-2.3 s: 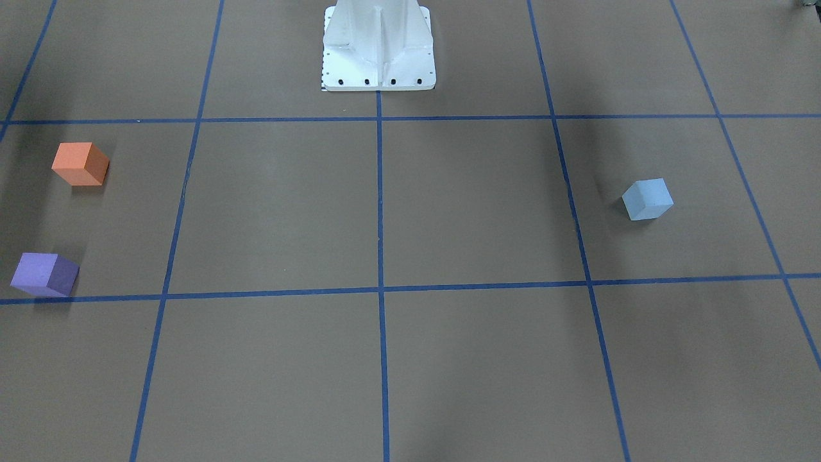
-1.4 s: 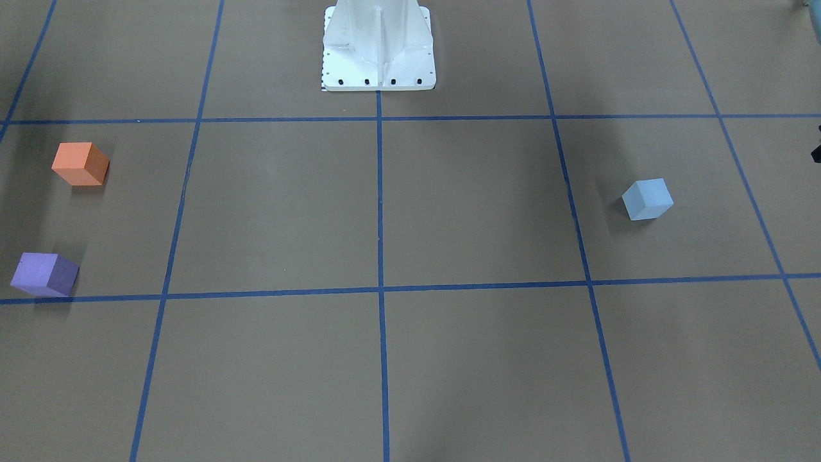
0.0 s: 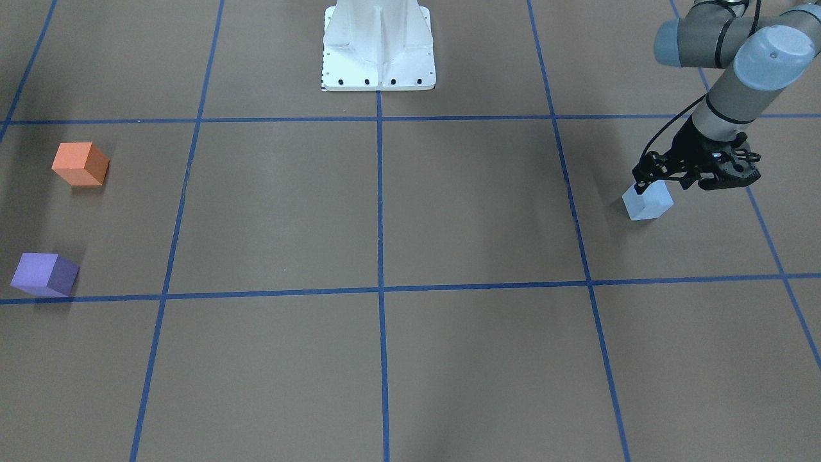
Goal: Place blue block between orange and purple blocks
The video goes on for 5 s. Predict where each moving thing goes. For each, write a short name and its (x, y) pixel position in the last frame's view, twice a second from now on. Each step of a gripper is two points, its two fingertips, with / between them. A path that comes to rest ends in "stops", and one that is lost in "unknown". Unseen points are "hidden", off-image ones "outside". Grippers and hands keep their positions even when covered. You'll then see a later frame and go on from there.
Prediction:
light blue block: (648, 199) (648, 199) (648, 199) (648, 199) (604, 194) (557, 189) (463, 201) (383, 210) (380, 210) stops
robot's left gripper: (681, 188)/(639, 192) (670, 187)/(628, 191) (667, 195)/(626, 198) (657, 202)/(629, 203) (638, 188)/(612, 189) (546, 188)/(518, 189) (421, 195)/(394, 198) (393, 212)/(367, 214) (393, 208)/(353, 209) (411, 199)/(362, 200) (514, 197)/(465, 198)
robot's right gripper: outside outside outside outside outside outside outside outside outside (86, 127)/(24, 134) (277, 125)/(216, 128)

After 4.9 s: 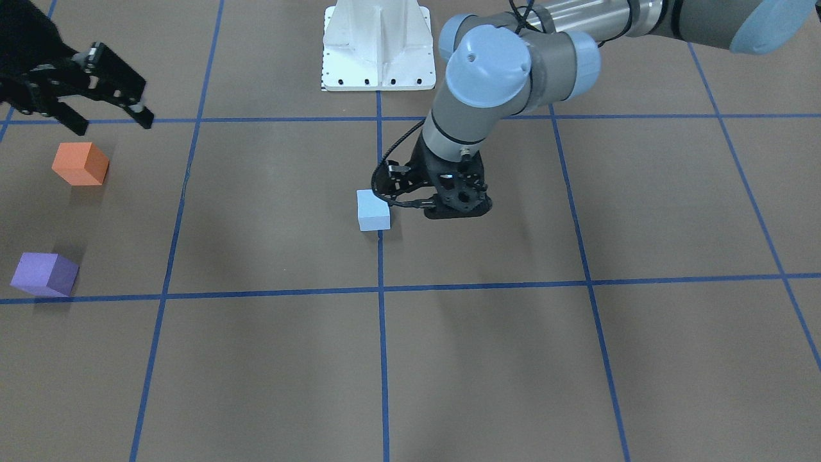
light blue block: (373, 210) (373, 210) (373, 210) (373, 210) (373, 209) (371, 203) (339, 195) (216, 184) (126, 187) (58, 200) (3, 211)
robot's left gripper: (496, 199)/(447, 200) (612, 187)/(562, 186) (713, 188)/(658, 184) (747, 187)/(690, 182) (749, 187)/(693, 182) (749, 187)/(693, 182) (779, 182)/(721, 175) outside/(791, 164) outside stops
robot's right gripper: (252, 123)/(190, 127) (376, 151)/(323, 153) (400, 182)/(353, 185) (394, 200)/(349, 203) (393, 211)/(350, 214) (390, 213)/(362, 216) (371, 187)/(341, 189) (259, 173)/(224, 176) (77, 190)/(34, 195) outside outside

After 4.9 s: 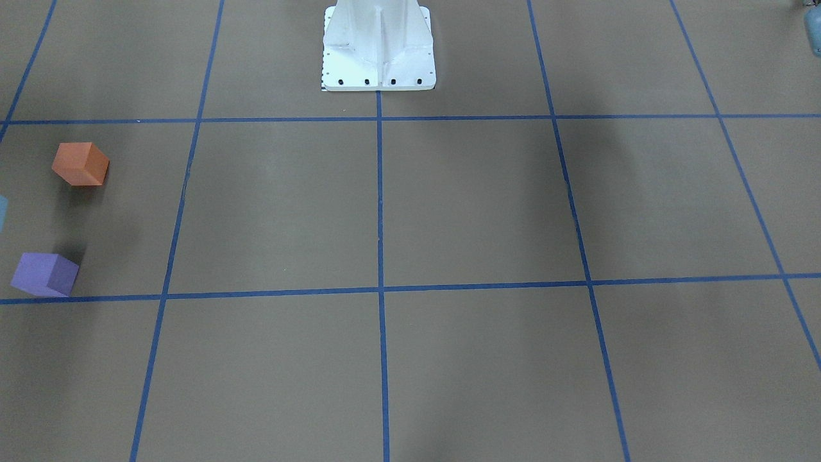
light blue block: (0, 210) (23, 211) (46, 211) (63, 212) stops
robot's right gripper: outside (39, 200)/(9, 200) (68, 205)/(38, 205) (78, 216)/(48, 216) (76, 220)/(47, 220) (81, 218)/(38, 218) (74, 209)/(24, 211) outside outside outside outside

